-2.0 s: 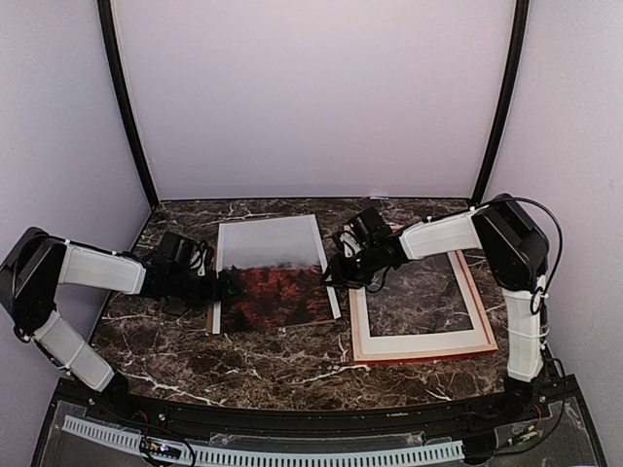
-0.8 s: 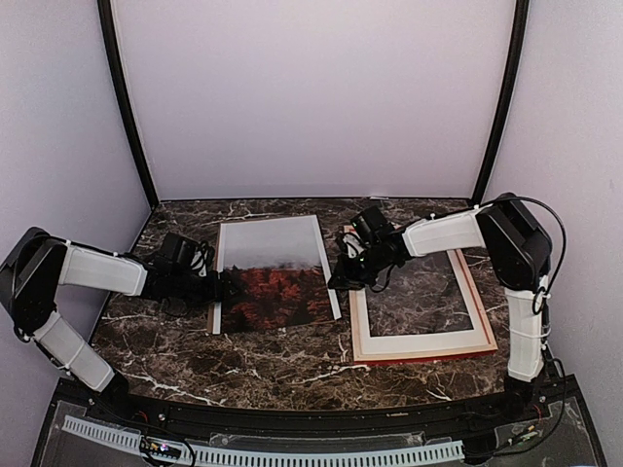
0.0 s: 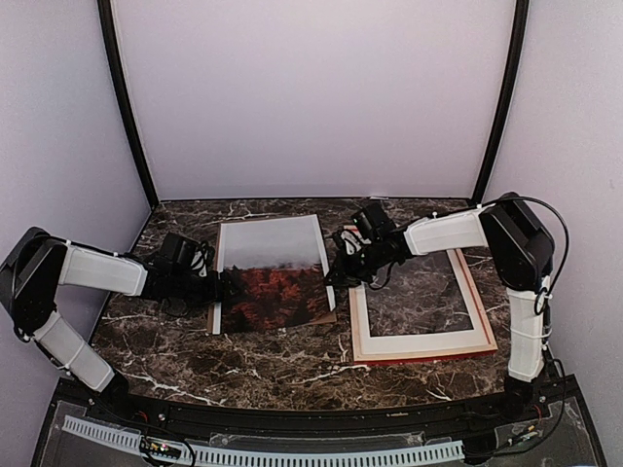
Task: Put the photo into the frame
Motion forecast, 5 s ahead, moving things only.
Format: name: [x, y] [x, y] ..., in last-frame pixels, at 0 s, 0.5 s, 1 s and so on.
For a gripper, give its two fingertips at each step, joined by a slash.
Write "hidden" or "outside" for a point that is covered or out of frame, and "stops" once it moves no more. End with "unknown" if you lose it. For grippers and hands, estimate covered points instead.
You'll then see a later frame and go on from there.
autumn forest photo: [273, 269] [273, 268] [316, 226] [340, 184] [307, 246] [287, 262] [285, 268] [283, 273] [278, 275] [282, 276] [278, 271]
robot's left gripper: [220, 299]/[241, 292] [221, 298]/[243, 291] [222, 268]/[244, 259] [231, 266]/[253, 256] [215, 250]/[235, 237] [218, 268]/[241, 253] [225, 277]/[247, 264] [234, 287]/[252, 275] [242, 283]/[252, 276] [247, 282]/[249, 281] [241, 274]/[242, 274]
robot's right gripper: [324, 283]/[327, 284] [325, 281]/[326, 281] [354, 228]/[355, 228] [342, 196]/[343, 195] [291, 272]/[291, 272] [268, 294]/[268, 294] [266, 306]/[267, 306] [261, 312]/[261, 312] [254, 316]/[259, 315] [264, 326]/[277, 323] [334, 274]/[355, 274]

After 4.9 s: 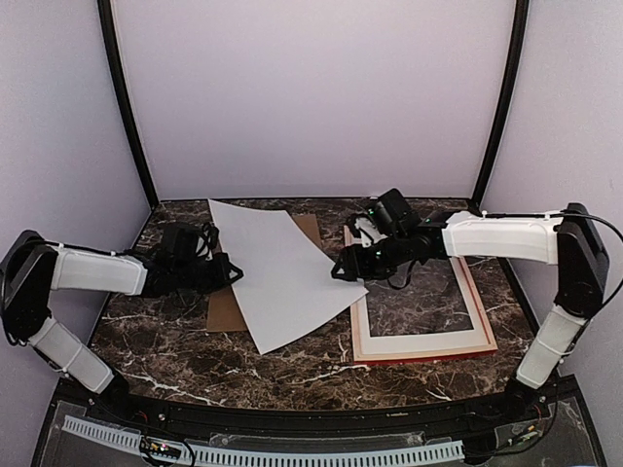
autumn forest photo: [279, 273] [268, 253] [268, 259] [268, 260] [266, 261] [261, 238] [273, 243] [349, 252] [385, 273] [371, 283] [362, 291]
brown backing board: [269, 270] [269, 270] [269, 270] [269, 270] [269, 270] [252, 270] [239, 270] stops
red-edged wooden picture frame: [411, 288] [411, 288] [411, 288] [409, 288] [402, 289] [375, 294] [361, 296] stops
robot's left gripper: [241, 274]/[242, 274] [234, 247]/[235, 247] [235, 254]/[235, 254] [236, 255]/[236, 255] [236, 256]/[236, 255] [229, 225]/[229, 225] [253, 202]/[253, 202] [348, 202]/[348, 202] [339, 266]/[340, 266] [324, 278]/[324, 278] [318, 280]/[318, 280]
robot's right gripper: [334, 274]/[355, 274] [441, 263]/[466, 269] [467, 273]/[486, 279] [466, 273]/[477, 278] [459, 276]/[469, 281] [432, 284]/[441, 287] [416, 283]/[430, 288] [451, 255]/[467, 263] [458, 256]/[474, 265] [457, 260]/[472, 268] [455, 262]/[470, 271]

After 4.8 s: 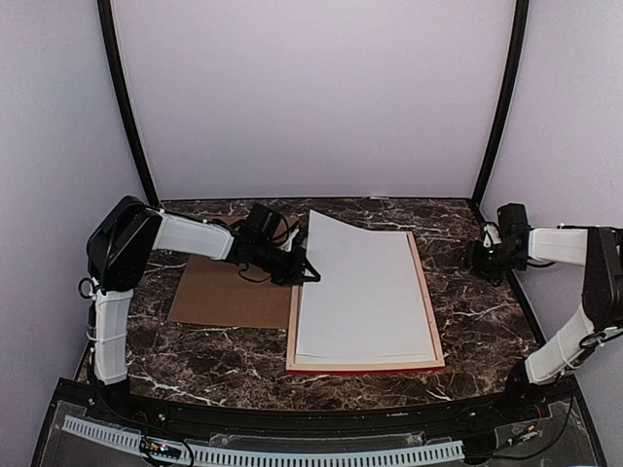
autumn forest photo: [362, 290] [362, 292] [363, 293] [363, 294] [362, 295] [362, 296] [362, 296] [368, 294] [378, 291] [388, 288] [395, 287]
brown backing board: [239, 270] [239, 270] [239, 270] [239, 270] [239, 270] [239, 270] [239, 270] [243, 269] [249, 268] [255, 268] [255, 268]
red-edged wooden picture frame: [361, 296] [361, 296] [361, 296] [361, 296] [361, 296] [361, 296] [361, 296] [367, 294] [378, 292] [388, 289] [395, 288]
robot's left gripper: [318, 279]/[319, 279] [318, 282]/[318, 281] [320, 282]/[320, 282] [317, 286]/[325, 282] [306, 281]/[322, 275] [276, 258]/[298, 257] [219, 249]/[251, 251] [179, 258]/[212, 253] [175, 265]/[205, 254] [178, 268]/[206, 257] [184, 270]/[211, 259]
robot's right gripper: [455, 262]/[471, 271] [454, 263]/[470, 272] [454, 264]/[469, 273] [453, 265]/[468, 274] [450, 266]/[466, 275] [425, 261]/[443, 267] [336, 259]/[357, 259] [255, 295]/[276, 291] [266, 299]/[287, 296] [289, 288]/[311, 285] [301, 284]/[323, 281]

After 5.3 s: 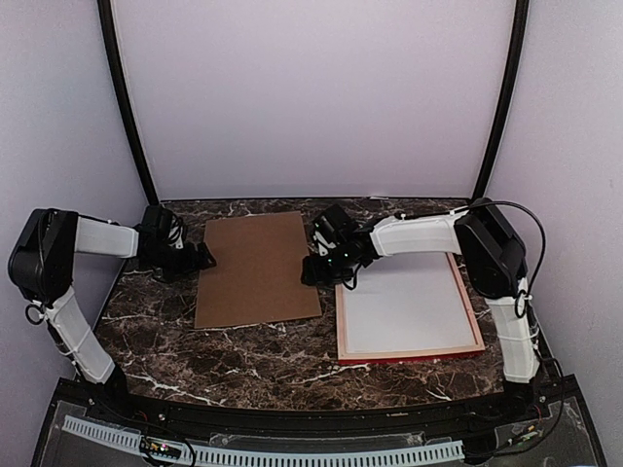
brown backing board: [255, 268] [255, 268] [259, 267] [261, 258] [263, 254] [264, 251] [256, 254] [254, 253] [232, 252] [204, 264] [200, 269]
robot's left gripper: [188, 274]/[215, 263] [199, 273]/[220, 262] [204, 276]/[220, 261] [204, 249]/[216, 233] [207, 240]/[214, 228] [210, 233]/[215, 220] [211, 245]/[217, 232] [210, 242]/[211, 241] [193, 229]/[194, 229] [171, 238]/[171, 238] [162, 237]/[164, 236]
robot's right gripper: [304, 280]/[326, 278] [296, 275]/[316, 276] [300, 275]/[319, 277] [302, 276]/[321, 278] [303, 277]/[321, 279] [303, 278]/[321, 279] [295, 285]/[312, 286] [292, 287]/[310, 287] [291, 284]/[310, 285] [295, 287]/[314, 288] [296, 290]/[314, 290]

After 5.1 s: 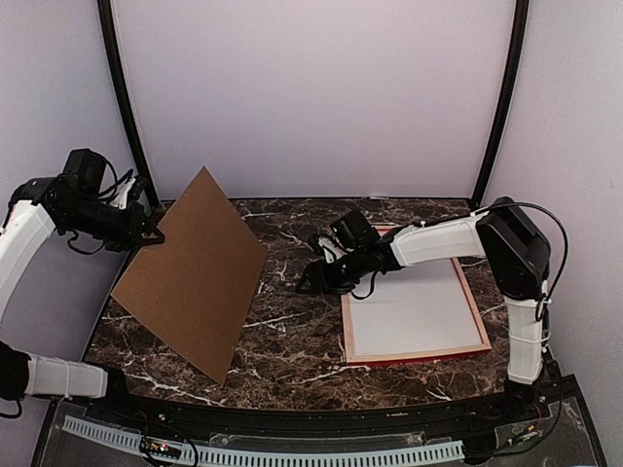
brown backing board: [200, 270] [208, 277] [214, 278] [233, 280] [250, 279] [274, 277] [291, 275] [306, 275] [315, 281] [323, 286] [317, 303]
robot's left gripper: [163, 239]/[164, 239] [167, 248]/[167, 248] [171, 247]/[171, 247] [191, 242]/[195, 240] [217, 243]/[226, 237] [260, 234]/[273, 228] [285, 229]/[299, 223] [295, 227]/[309, 222] [294, 226]/[309, 221] [288, 224]/[305, 220] [273, 237]/[292, 236]
robot's right gripper: [297, 291]/[315, 292] [296, 292]/[314, 293] [278, 307]/[295, 309] [271, 304]/[287, 307] [282, 299]/[297, 305] [296, 289]/[311, 295] [326, 233]/[340, 244] [319, 200]/[331, 216] [317, 201]/[328, 217] [323, 212]/[333, 222] [334, 250]/[335, 251]

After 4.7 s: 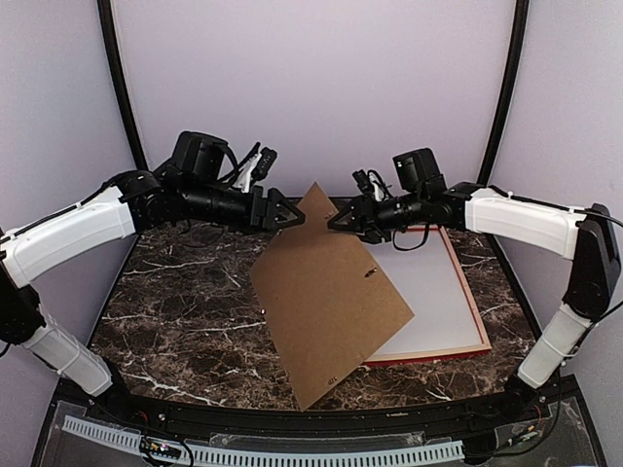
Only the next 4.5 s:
brown backing board: [323, 293] [314, 308] [327, 286] [325, 264] [323, 253] [322, 253] [321, 252] [317, 254] [314, 257] [311, 260]
robot's left gripper: [286, 223]/[303, 220] [266, 251]/[286, 251] [241, 290]/[260, 287] [249, 286]/[265, 281] [258, 280]/[267, 272] [260, 270]/[263, 265] [259, 265]/[259, 264] [257, 254]/[257, 253] stops
robot's right gripper: [329, 226]/[338, 234] [336, 251]/[337, 252] [356, 231]/[357, 231] [363, 204]/[364, 204] [365, 200]/[365, 201] [372, 202]/[372, 202] [374, 209]/[374, 211] [374, 219]/[376, 229] [411, 223]/[419, 234] [463, 261]/[479, 271]

